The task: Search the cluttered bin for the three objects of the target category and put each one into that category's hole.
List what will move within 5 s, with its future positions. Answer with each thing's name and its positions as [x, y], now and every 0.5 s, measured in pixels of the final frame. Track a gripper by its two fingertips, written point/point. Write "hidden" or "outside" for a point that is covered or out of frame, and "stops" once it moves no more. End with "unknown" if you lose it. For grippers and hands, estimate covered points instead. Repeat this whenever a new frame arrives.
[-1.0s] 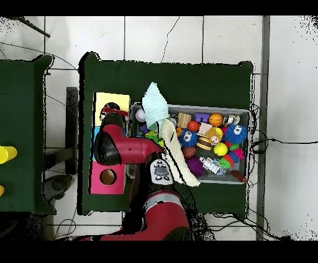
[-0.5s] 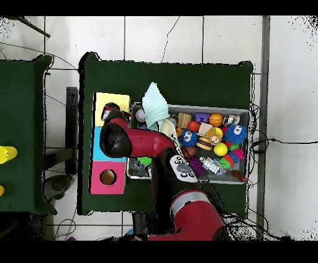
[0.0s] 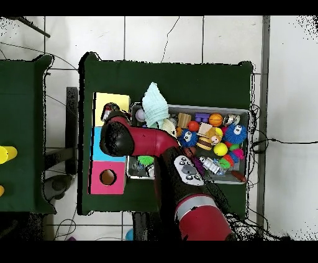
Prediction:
robot gripper: [106, 115]/[114, 106] [106, 115]/[114, 106] [112, 117]/[119, 108] [121, 116]/[127, 107] [124, 117]/[130, 107] [124, 118]/[129, 108] [125, 115]/[131, 106] [125, 112]/[131, 102] [117, 109]/[123, 100] [108, 108]/[114, 99] [105, 107]/[111, 98]

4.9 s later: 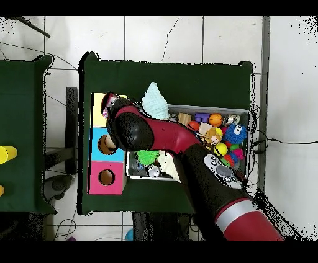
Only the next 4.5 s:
robot gripper: [106, 107]/[112, 97] [104, 109]/[110, 100] [102, 113]/[108, 104] [104, 118]/[110, 110] [106, 116]/[111, 108] [105, 114]/[111, 106] [106, 115]/[112, 107] [108, 115]/[113, 107] [109, 115]/[115, 107] [117, 118]/[122, 109]

